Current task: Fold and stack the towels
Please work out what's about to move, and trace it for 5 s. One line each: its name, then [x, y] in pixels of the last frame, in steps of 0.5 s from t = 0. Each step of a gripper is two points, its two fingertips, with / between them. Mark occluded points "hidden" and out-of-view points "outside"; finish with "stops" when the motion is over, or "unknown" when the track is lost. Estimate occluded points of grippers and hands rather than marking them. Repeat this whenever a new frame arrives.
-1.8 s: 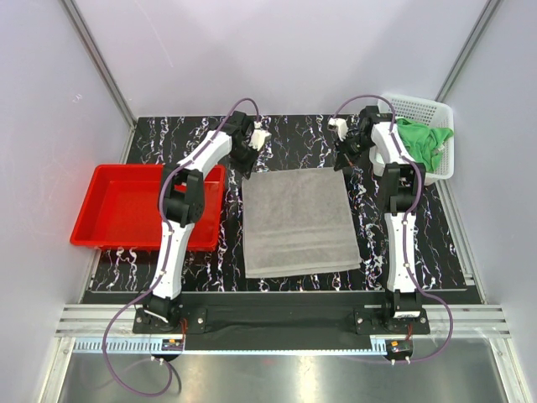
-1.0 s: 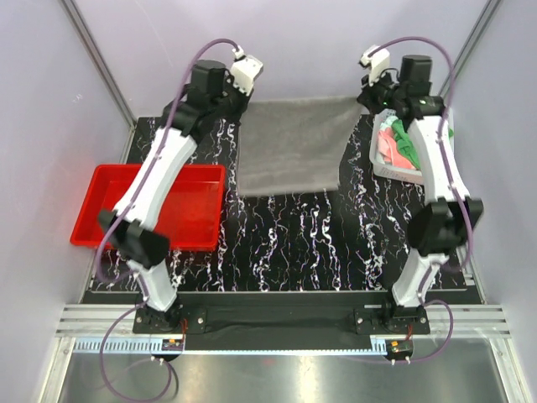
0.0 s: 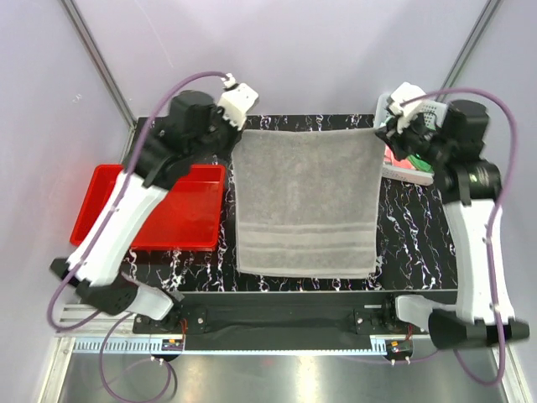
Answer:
grey towel: [306, 202] [306, 167] [307, 214] [298, 201] [295, 193] stops
robot's left gripper: [240, 136]/[240, 136] [240, 144]/[240, 144] [241, 165]/[241, 165] [248, 148]/[252, 150] [226, 139]/[244, 146] [237, 193]/[254, 198] [229, 212]/[245, 214] [235, 214]/[249, 216] [238, 214]/[251, 215] [238, 223]/[249, 224] [241, 226]/[248, 227]
robot's right gripper: [378, 131]/[378, 131] [379, 139]/[379, 139] [386, 162]/[386, 162] [345, 154]/[345, 154] [347, 132]/[360, 131] [320, 226]/[320, 226] [335, 244]/[335, 244] [333, 237]/[333, 237] [344, 244]/[345, 244] [352, 227]/[359, 231] [348, 235]/[354, 238]

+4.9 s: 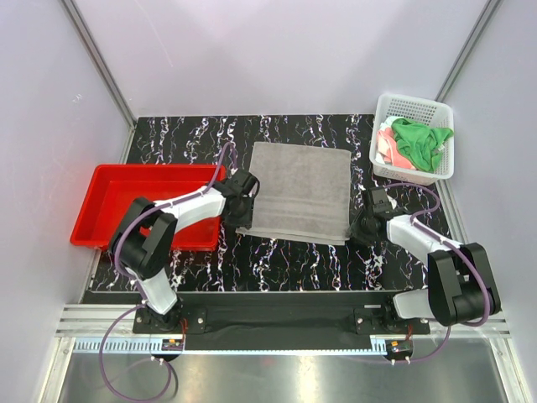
grey towel: [296, 193] [296, 193] [296, 193] [296, 193] [296, 193] [296, 193] [296, 194] [296, 194] [296, 194] [293, 199] [291, 205]
robot's left gripper: [239, 226]/[248, 227] [244, 225]/[244, 225] [243, 222]/[243, 222] [243, 221]/[247, 221] [243, 227]/[246, 227] [243, 226]/[244, 226] [244, 227]/[244, 227] [244, 226]/[244, 226] [244, 219]/[244, 219] [237, 208]/[237, 208] [229, 235]/[229, 235]
robot's right gripper: [348, 236]/[354, 240] [351, 236]/[351, 236] [350, 236]/[350, 236] [350, 236]/[350, 236] [350, 235]/[350, 235] [349, 236]/[350, 236] [346, 236]/[350, 239] [347, 237]/[347, 237] [347, 231]/[347, 231] [339, 225]/[339, 225] [337, 248]/[337, 248]

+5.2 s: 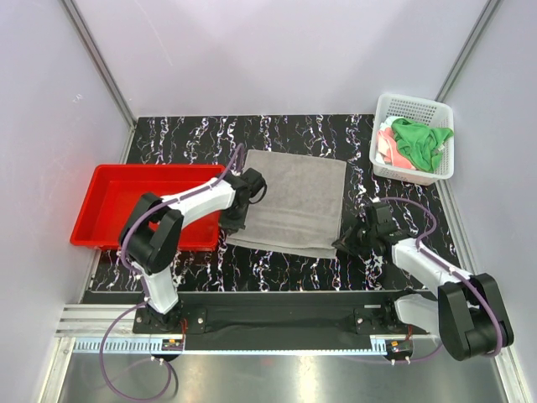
grey towel: [291, 205] [289, 207] [294, 209] [297, 212] [293, 220] [293, 220] [293, 224] [293, 230] stops
robot's left gripper: [229, 233]/[229, 233] [228, 240]/[228, 240] [245, 243]/[245, 243] [241, 237]/[241, 237] [236, 264]/[236, 264] [239, 256]/[239, 256] [233, 270]/[233, 270] [235, 275]/[239, 275] [239, 232]/[252, 235] [243, 159]/[254, 163] [241, 169]/[251, 174]
robot's right gripper: [334, 245]/[334, 245] [332, 251]/[332, 251] [345, 252]/[345, 252] [352, 255]/[352, 255] [351, 258]/[351, 258] [352, 252]/[352, 252] [353, 259]/[353, 259] [352, 271]/[357, 274] [336, 234]/[346, 238] [322, 170]/[329, 168] [334, 174]/[341, 171]

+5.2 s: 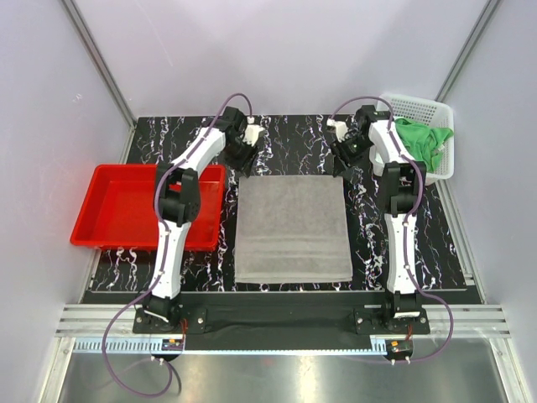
grey towel: [293, 230] [293, 230] [293, 229] [293, 221] [293, 212] [293, 212] [293, 210] [294, 209] [293, 208] [294, 221] [294, 227]
robot's left gripper: [240, 171]/[249, 176] [239, 174]/[245, 178] [245, 177]/[245, 177] [245, 167]/[245, 167] [236, 154]/[244, 160] [237, 159]/[246, 164] [239, 163]/[245, 167] [244, 164]/[244, 164] [243, 152]/[243, 152] [239, 190]/[239, 190] [243, 226]/[243, 226]
robot's right gripper: [334, 176]/[339, 173] [335, 178]/[339, 176] [337, 178]/[337, 178] [336, 169]/[336, 169] [336, 158]/[336, 158] [335, 159]/[335, 159] [334, 154]/[334, 154] [334, 153]/[334, 153] [339, 160]/[339, 160] [348, 182]/[348, 182] [352, 206]/[352, 206]

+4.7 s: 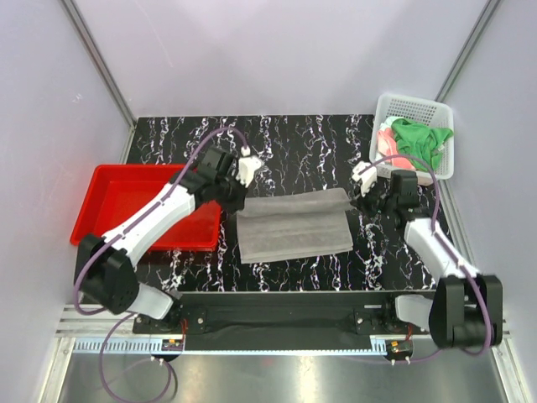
grey towel: [294, 226] [295, 228] [296, 230] [296, 231] [296, 231] [296, 231] [297, 231] [297, 231] [281, 226] [228, 217] [194, 212]
robot's left gripper: [243, 207]/[243, 207] [243, 232]/[243, 232] [243, 244]/[247, 248] [245, 234]/[252, 239] [244, 256]/[252, 258] [240, 244]/[253, 246] [236, 240]/[251, 238] [245, 240]/[248, 240] [239, 219]/[239, 219] [172, 207]/[172, 207] [139, 206]/[139, 206]
robot's right gripper: [351, 201]/[351, 201] [348, 219]/[348, 219] [349, 233]/[352, 230] [343, 209]/[349, 206] [344, 235]/[344, 235] [347, 228]/[347, 228] [354, 236]/[354, 236] [355, 216]/[355, 216] [354, 209]/[354, 209] [350, 205]/[350, 205] [350, 200]/[350, 200]

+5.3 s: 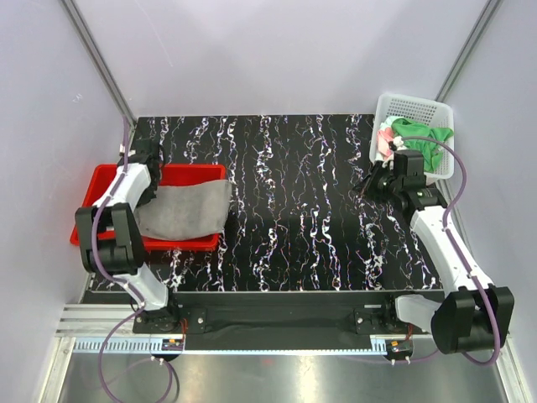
grey towel: [182, 210] [168, 213] [161, 213] stops
green towel: [421, 143] [421, 143] [421, 143] [421, 143] [421, 143] [422, 141] [421, 139] [370, 153] [324, 217] stops
robot's left gripper: [131, 208]/[132, 208] [116, 215]/[116, 215] [96, 190]/[120, 183] [191, 168]/[219, 171] [201, 172]/[227, 177] [196, 163]/[224, 167] [194, 157]/[223, 162] [198, 154]/[227, 157] [225, 172]/[248, 176] [277, 204]/[296, 209] [298, 221]/[307, 223]
robot's right gripper: [355, 189]/[355, 189] [366, 158]/[366, 158] [365, 143]/[381, 150] [404, 129]/[420, 136] [411, 132]/[422, 136] [421, 137]/[421, 137] [424, 96]/[424, 96] [360, 113]/[360, 113] [328, 212]/[337, 215] [364, 198]/[371, 203] [358, 204]/[366, 210]

